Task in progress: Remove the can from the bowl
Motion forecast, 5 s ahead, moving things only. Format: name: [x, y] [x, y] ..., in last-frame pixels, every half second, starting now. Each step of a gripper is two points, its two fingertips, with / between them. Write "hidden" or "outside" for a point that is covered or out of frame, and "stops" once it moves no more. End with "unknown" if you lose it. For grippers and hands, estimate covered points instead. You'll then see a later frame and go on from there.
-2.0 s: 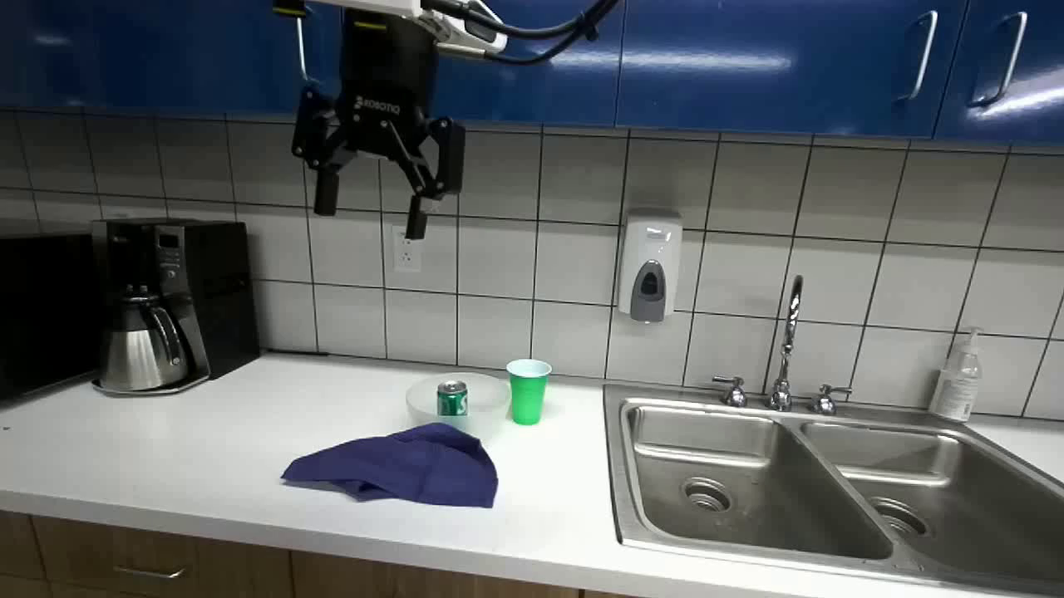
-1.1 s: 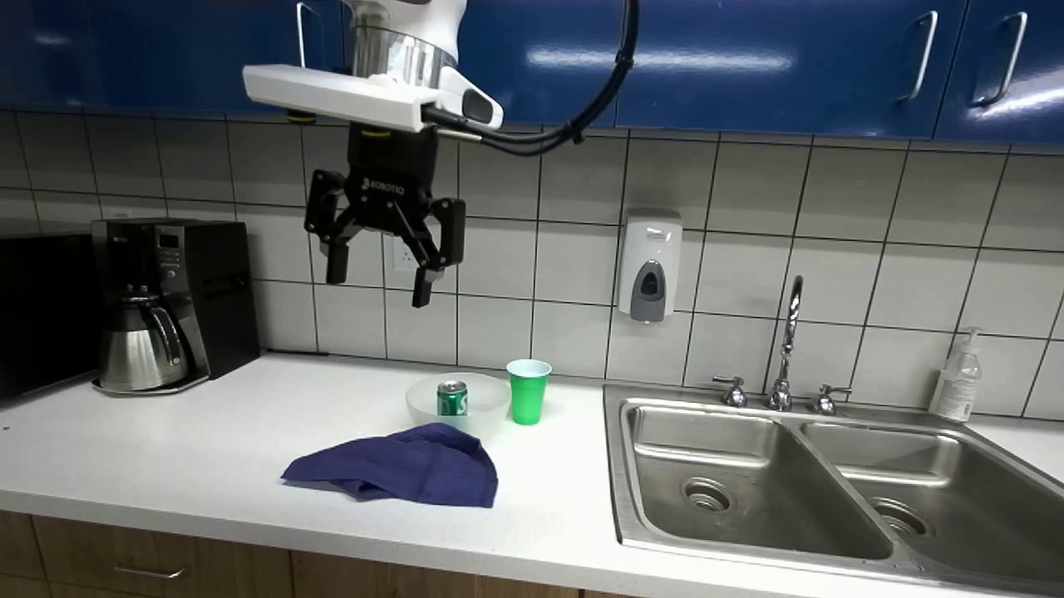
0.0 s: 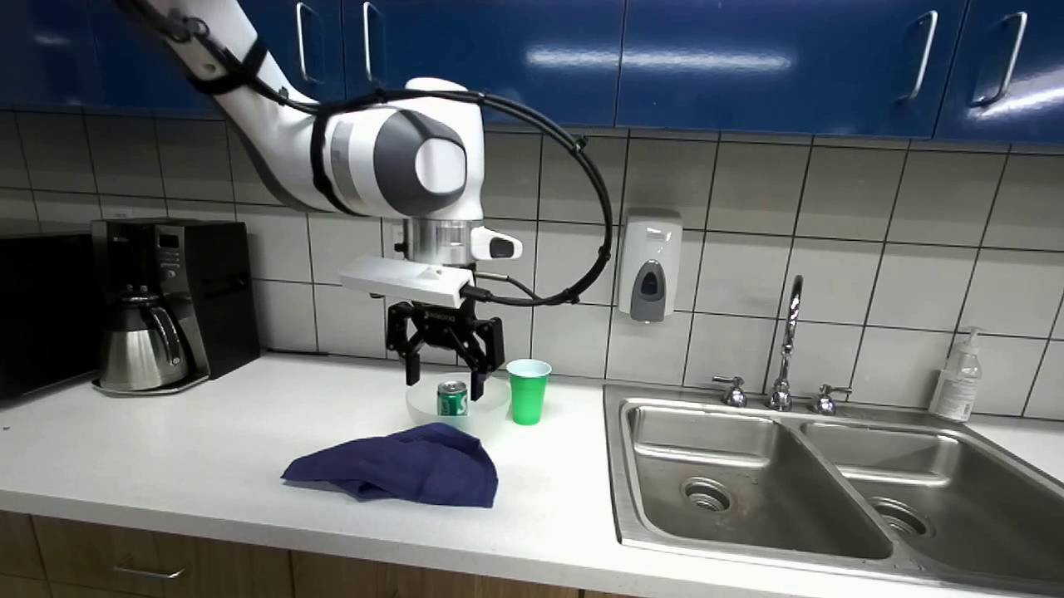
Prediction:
gripper: [476, 397]/[415, 385] [487, 408]/[433, 397] [494, 394]/[447, 383] [489, 387]/[448, 377] [482, 392]/[443, 383] [478, 389]/[441, 380] [473, 394]/[437, 385] [467, 404]/[432, 395] stops

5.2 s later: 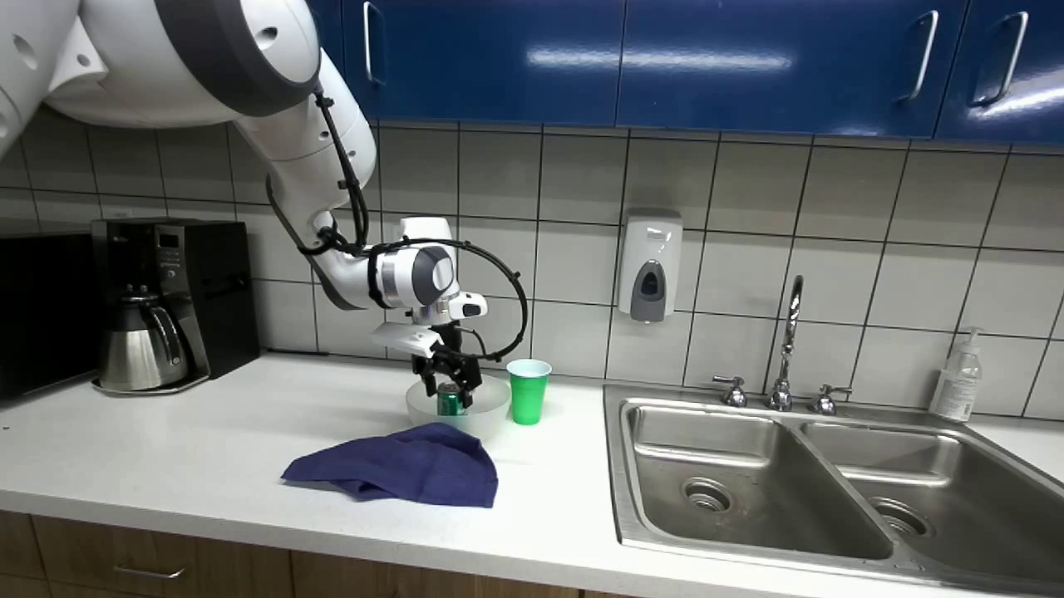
green soda can: [452, 407] [450, 407] [450, 406] [455, 399] [442, 374] [424, 359] [400, 361] [377, 375] [354, 400] [352, 408] [351, 414]
gripper: [468, 406]/[433, 396] [464, 408]/[438, 401] [463, 408]/[440, 402] [469, 400]/[446, 394] [461, 370]/[438, 363] [437, 353]/[414, 345] [415, 357]/[392, 349] [389, 369]/[364, 362] [370, 395]/[344, 389] [366, 402]/[339, 398] [372, 405]/[337, 400]

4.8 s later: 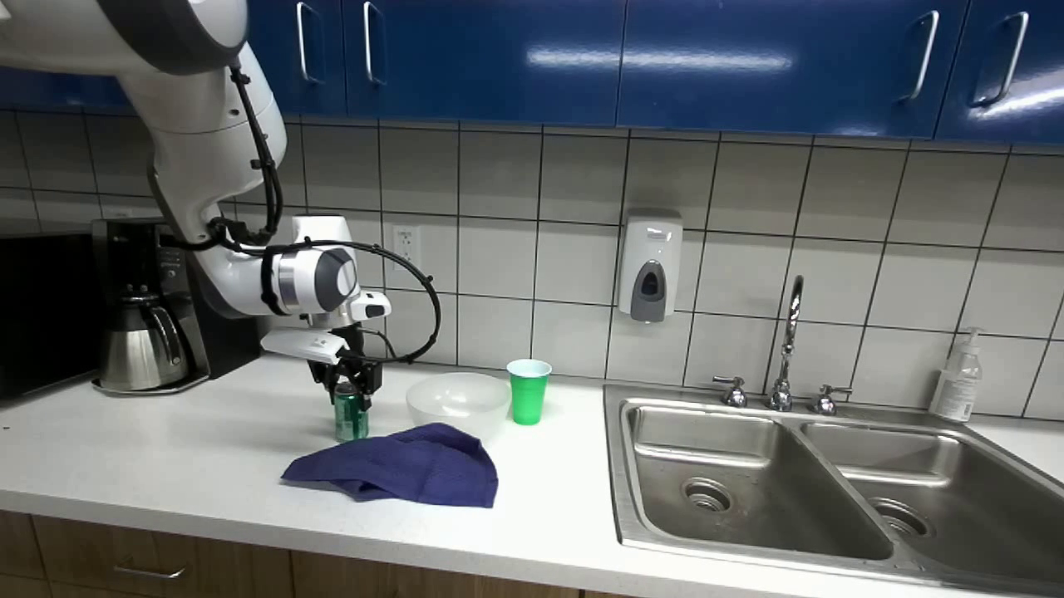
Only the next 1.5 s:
gripper: [366, 407]/[338, 402] [379, 401]/[338, 395] [387, 386]/[347, 380] [390, 362]/[350, 353]

